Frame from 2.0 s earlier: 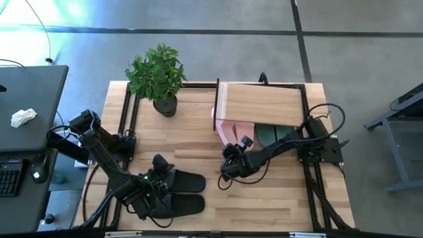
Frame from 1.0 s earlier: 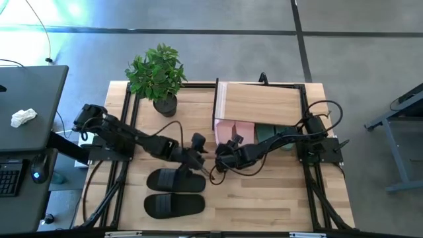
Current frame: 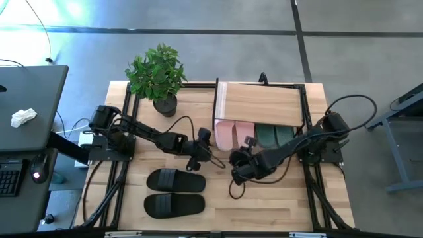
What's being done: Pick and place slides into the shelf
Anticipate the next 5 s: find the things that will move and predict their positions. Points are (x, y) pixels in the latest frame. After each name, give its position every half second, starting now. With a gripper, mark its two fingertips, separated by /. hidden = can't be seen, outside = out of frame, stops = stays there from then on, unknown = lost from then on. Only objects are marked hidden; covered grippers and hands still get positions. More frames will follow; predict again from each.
robot's left gripper: (213, 146)/(211, 153) (215, 144)/(213, 151) (220, 143)/(218, 149) (223, 140)/(222, 146) (221, 139)/(219, 145) (220, 136)/(218, 142) (220, 134)/(218, 140) (220, 134)/(218, 140) (221, 141)/(220, 144) (206, 133)/(206, 133) (208, 115)/(207, 122)
robot's right gripper: (234, 152)/(236, 149) (233, 153)/(233, 153) (232, 149)/(232, 149) (230, 149)/(230, 149) (240, 152)/(240, 152) (244, 159)/(244, 159) (245, 150)/(245, 150) (244, 145)/(244, 145) (240, 151)/(240, 151) (240, 155)/(240, 155) (242, 159)/(242, 159)

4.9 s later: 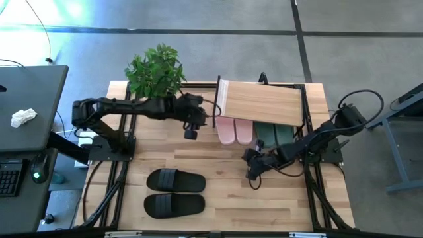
robot's left gripper: (208, 119)/(207, 125) (211, 109)/(210, 117) (215, 110)/(214, 118) (215, 114)/(215, 119) (215, 120)/(215, 121) stops
robot's right gripper: (242, 158)/(242, 158) (243, 157)/(243, 157) (242, 157)/(242, 157) (242, 157)/(242, 157) (242, 155)/(242, 155) (236, 150)/(236, 150) (237, 143)/(237, 143) (233, 150)/(233, 150) (231, 144)/(231, 144) (231, 156)/(231, 156) (233, 154)/(233, 154)

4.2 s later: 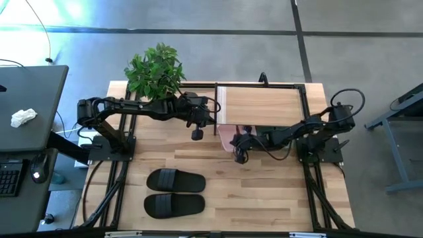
robot's right gripper: (230, 144)/(230, 144) (235, 159)/(235, 159) (231, 152)/(231, 152) (229, 147)/(229, 147) (230, 146)/(230, 146) (257, 147)/(257, 147) (267, 150)/(267, 150) (267, 149)/(267, 149) (265, 145)/(265, 145) (268, 152)/(268, 152) (284, 154)/(284, 154)

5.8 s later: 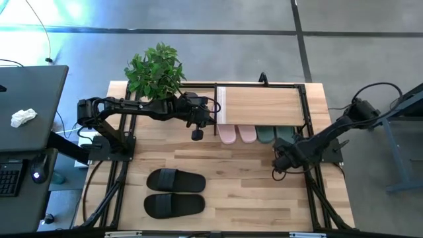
robot's left gripper: (216, 124)/(216, 125) (216, 124)/(216, 125) (216, 124)/(216, 125) (216, 124)/(216, 125) (216, 124)/(216, 124) (216, 121)/(216, 127) (214, 122)/(213, 130) (205, 120)/(204, 128) (179, 158)/(175, 165) (159, 160)/(155, 168) (152, 171)/(149, 178)
robot's right gripper: (283, 149)/(283, 149) (282, 146)/(282, 146) (283, 144)/(283, 144) (283, 145)/(283, 145) (275, 154)/(275, 154) (269, 156)/(269, 156) (269, 156)/(269, 156) (268, 155)/(268, 155) (268, 154)/(268, 154) stops

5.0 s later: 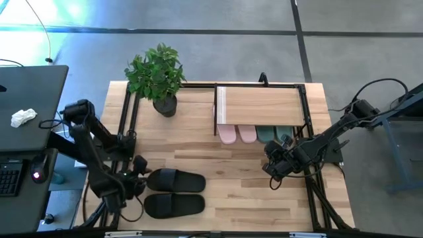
black slide: (176, 180) (176, 180) (176, 180) (177, 180) (183, 179) (192, 180) (201, 182) (200, 184) (200, 185) stops
robot's left gripper: (152, 171)/(149, 178) (159, 173)/(157, 178) (163, 174)/(161, 178) (168, 174)/(167, 175) (171, 173)/(171, 173) (182, 174)/(182, 174) (189, 176)/(189, 176) (189, 177)/(189, 177) stops
robot's right gripper: (266, 151)/(266, 151) (265, 151)/(265, 151) (264, 150)/(264, 150) (263, 149)/(263, 149) (255, 150)/(255, 150) (239, 172)/(239, 172) (234, 189)/(232, 183) (233, 192)/(231, 188) (229, 189)/(227, 185) (227, 191)/(226, 187) (227, 191)/(227, 190)

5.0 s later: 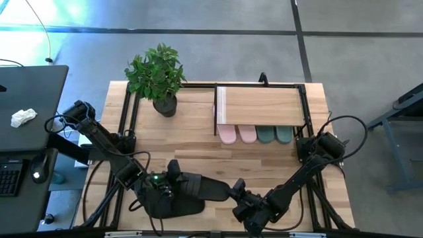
black slide: (199, 187) (201, 184) (209, 177) (215, 161) (224, 130) (233, 102) (260, 90) (270, 95) (269, 98) (266, 101) (264, 103)
robot's left gripper: (189, 179)/(189, 179) (191, 177)/(188, 181) (186, 171)/(182, 178) (178, 171)/(174, 178) (174, 175)/(170, 180) (175, 173)/(171, 178) (176, 171)/(172, 176) stops
robot's right gripper: (227, 191)/(227, 190) (227, 193)/(227, 193) (236, 184)/(236, 184) (236, 183)/(236, 183) (242, 156)/(242, 156) (242, 129)/(242, 129) (258, 108)/(258, 108) (272, 118)/(272, 118) (268, 124)/(268, 124) (269, 129)/(269, 129) (268, 131)/(269, 129)

